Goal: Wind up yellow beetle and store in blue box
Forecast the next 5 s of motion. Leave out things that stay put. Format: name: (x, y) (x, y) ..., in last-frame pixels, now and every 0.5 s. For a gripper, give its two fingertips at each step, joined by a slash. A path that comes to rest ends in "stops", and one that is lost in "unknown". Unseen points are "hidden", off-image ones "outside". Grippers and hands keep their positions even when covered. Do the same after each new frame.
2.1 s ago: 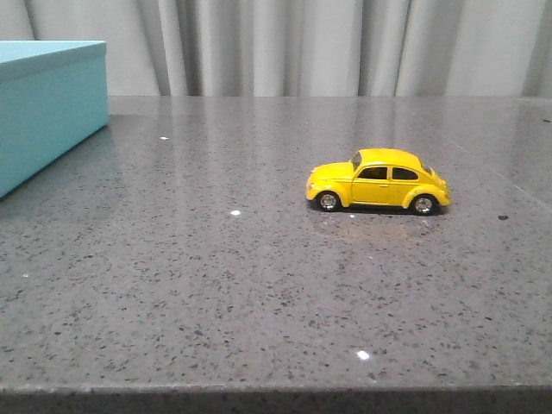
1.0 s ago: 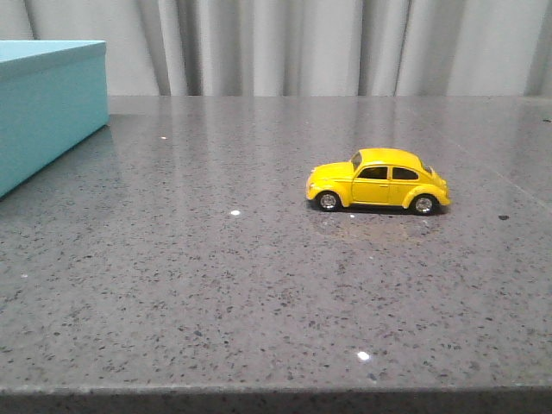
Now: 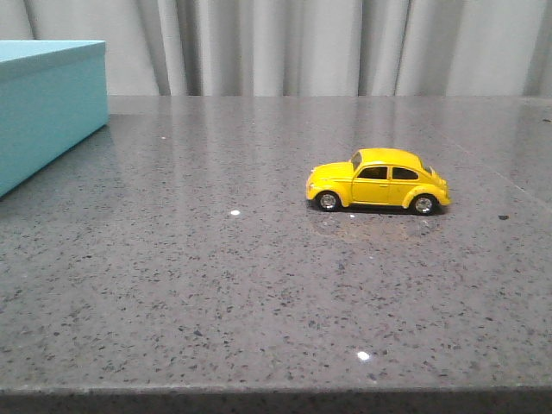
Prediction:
yellow toy beetle car: (378, 181) (378, 181) (378, 181) (378, 181) (378, 181) (375, 181) (371, 181) (395, 181) (477, 181) (475, 180) (290, 176)
robot's right gripper: outside outside outside outside (380, 63)/(442, 81) (351, 109)/(414, 127) (344, 139)/(407, 155) (361, 152)/(424, 161) (437, 153)/(506, 153) (550, 115)/outside outside

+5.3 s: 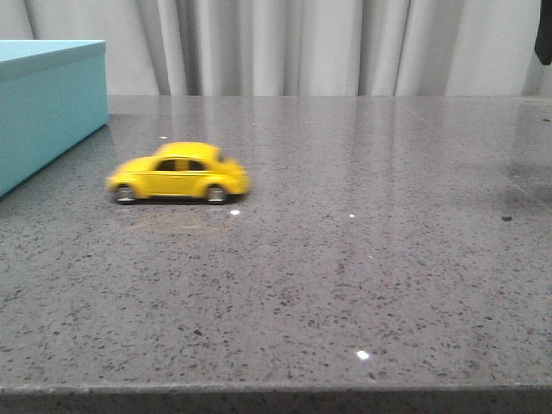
yellow toy beetle car: (179, 173) (111, 173) (85, 173) (85, 173) (85, 173) (85, 172) (116, 110) hidden hidden hidden hidden
robot's left gripper: outside outside outside (62, 22)/(65, 55) (84, 101)/(83, 133) (89, 124)/(88, 144) (111, 47)/(118, 61) outside outside outside outside
robot's right gripper: (539, 40)/outside outside outside outside outside outside outside outside outside outside outside

